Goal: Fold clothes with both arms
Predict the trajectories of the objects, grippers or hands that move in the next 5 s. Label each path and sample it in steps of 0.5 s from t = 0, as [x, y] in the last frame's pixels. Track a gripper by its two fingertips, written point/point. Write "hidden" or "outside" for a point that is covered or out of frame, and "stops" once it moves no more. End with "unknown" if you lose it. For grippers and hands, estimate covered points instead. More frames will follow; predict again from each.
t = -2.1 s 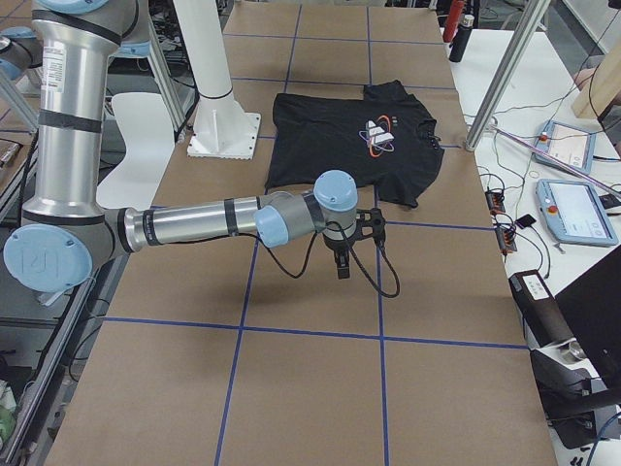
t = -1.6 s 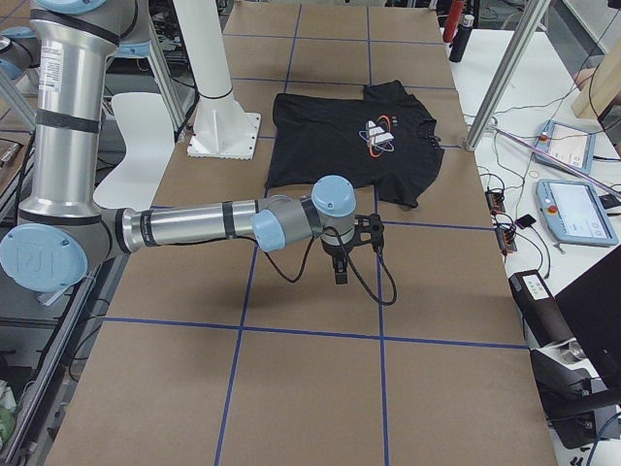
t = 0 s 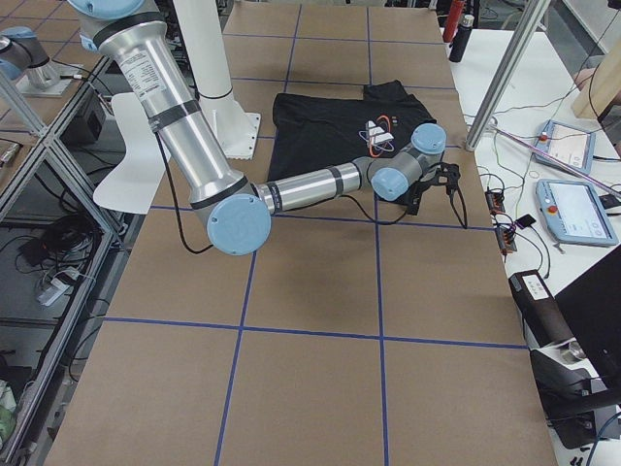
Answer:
robot's left gripper: outside/[348, 3] outside/[348, 3] outside/[348, 3] outside/[347, 3] outside/[347, 3] outside/[347, 3] outside/[347, 3] outside/[347, 3] outside/[347, 3] outside/[357, 7] [384, 23]/[379, 30]
robot's right gripper: [413, 189]/[410, 212] [422, 190]/[413, 213] [420, 193]/[412, 213] [418, 196]/[412, 212] [416, 202]/[414, 207] [417, 197]/[417, 197] [416, 159]/[416, 159] [404, 140]/[404, 140] [399, 140]/[399, 140] [400, 127]/[395, 139] [377, 117]/[369, 138]

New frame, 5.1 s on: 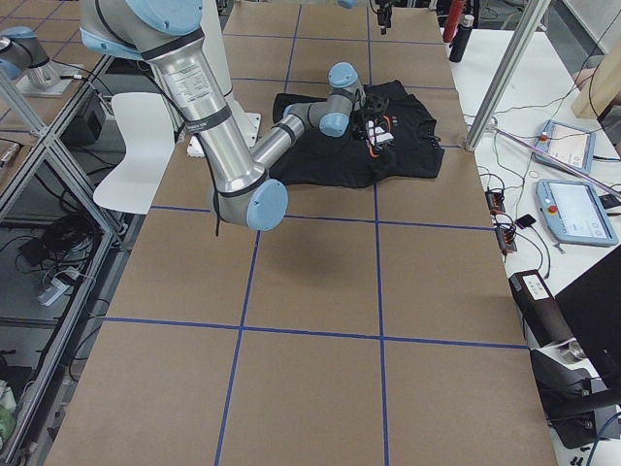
robot's left gripper: [387, 27]/[382, 34] [403, 54]/[398, 60] [402, 72]/[399, 77] [399, 78]/[397, 82] [398, 81]/[398, 81] [400, 78]/[400, 78] [397, 93]/[397, 93] [399, 104]/[399, 104] [389, 95]/[389, 97] [366, 77]/[366, 76] [364, 77]/[364, 76]
robot's right gripper: [372, 117]/[364, 138] [358, 120]/[349, 143] [355, 127]/[346, 149] [355, 127]/[347, 150] [355, 127]/[347, 149] [355, 126]/[347, 148] [356, 126]/[348, 148] [357, 125]/[349, 147] [355, 126]/[344, 147] [324, 141]/[310, 158] [287, 159]/[272, 175]

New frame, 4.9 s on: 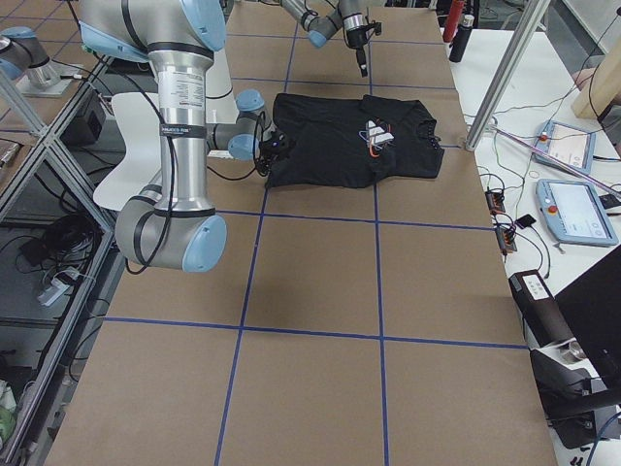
robot's left gripper: [364, 77]/[364, 76] [364, 77]/[364, 76] [364, 77]/[365, 77] [365, 78]/[365, 77] [365, 78]/[365, 78] [361, 78]/[363, 77] [335, 78]/[342, 77] [300, 87]/[308, 91] [285, 92]/[291, 97] [281, 94]/[285, 99] [281, 97]/[283, 99]
robot's right gripper: [289, 157]/[274, 174] [281, 168]/[267, 182] [281, 173]/[266, 186] [280, 176]/[266, 188] [276, 181]/[273, 184] [274, 178]/[273, 178] stops

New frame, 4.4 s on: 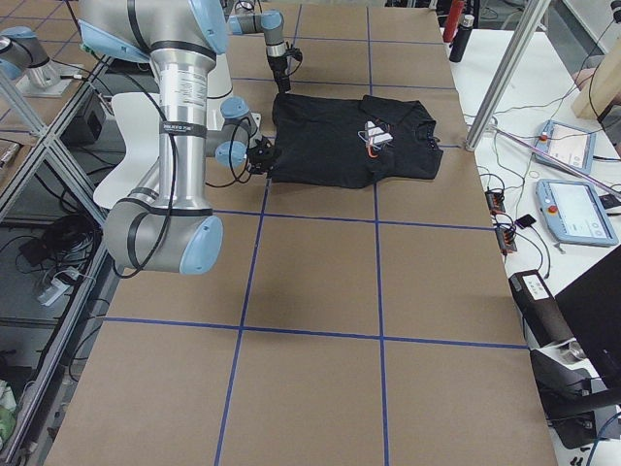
robot's left gripper: [281, 94]/[286, 99] [280, 96]/[284, 100] [281, 91]/[281, 91] [276, 80]/[276, 80] [272, 81]/[272, 81] [271, 83]/[271, 83] [277, 90]/[277, 90] [278, 90]/[279, 91] [276, 89]/[278, 91] [272, 88]/[277, 92] [265, 90]/[269, 95]
robot's right gripper: [271, 175]/[270, 175] [271, 174]/[270, 175] [271, 173]/[271, 174] [274, 172]/[274, 172] [276, 159]/[275, 160] stops

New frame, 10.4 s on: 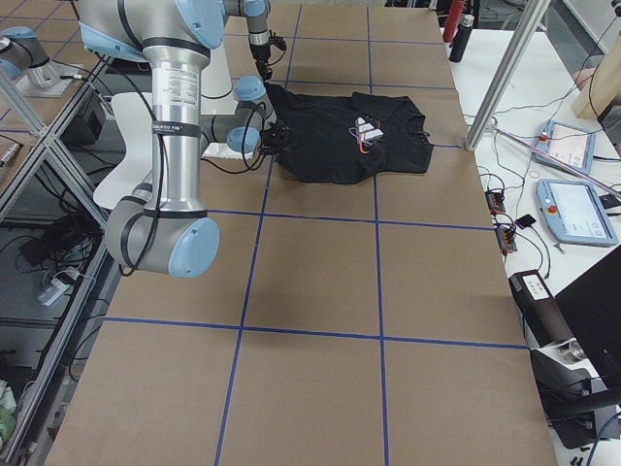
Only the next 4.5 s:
black printed t-shirt: [347, 135] [350, 133] [356, 131] [370, 130] [374, 133] [379, 135] [383, 136] stops
robot's left gripper: [267, 88]/[267, 88] [268, 74]/[269, 74] [292, 55]/[292, 55] [342, 53]/[342, 53] [369, 52]/[369, 52] [390, 67]/[390, 67] [400, 73]/[400, 73] [401, 74]/[406, 75] [404, 66]/[410, 67] [403, 63]/[410, 63]
robot's right gripper: [282, 155]/[281, 155] [284, 148]/[283, 149] [309, 138]/[309, 139] [355, 135]/[354, 135] [386, 152]/[386, 152] [412, 162]/[412, 162] [424, 165]/[421, 167] [430, 157]/[422, 164] [403, 150]/[392, 160] [370, 155]/[356, 168]

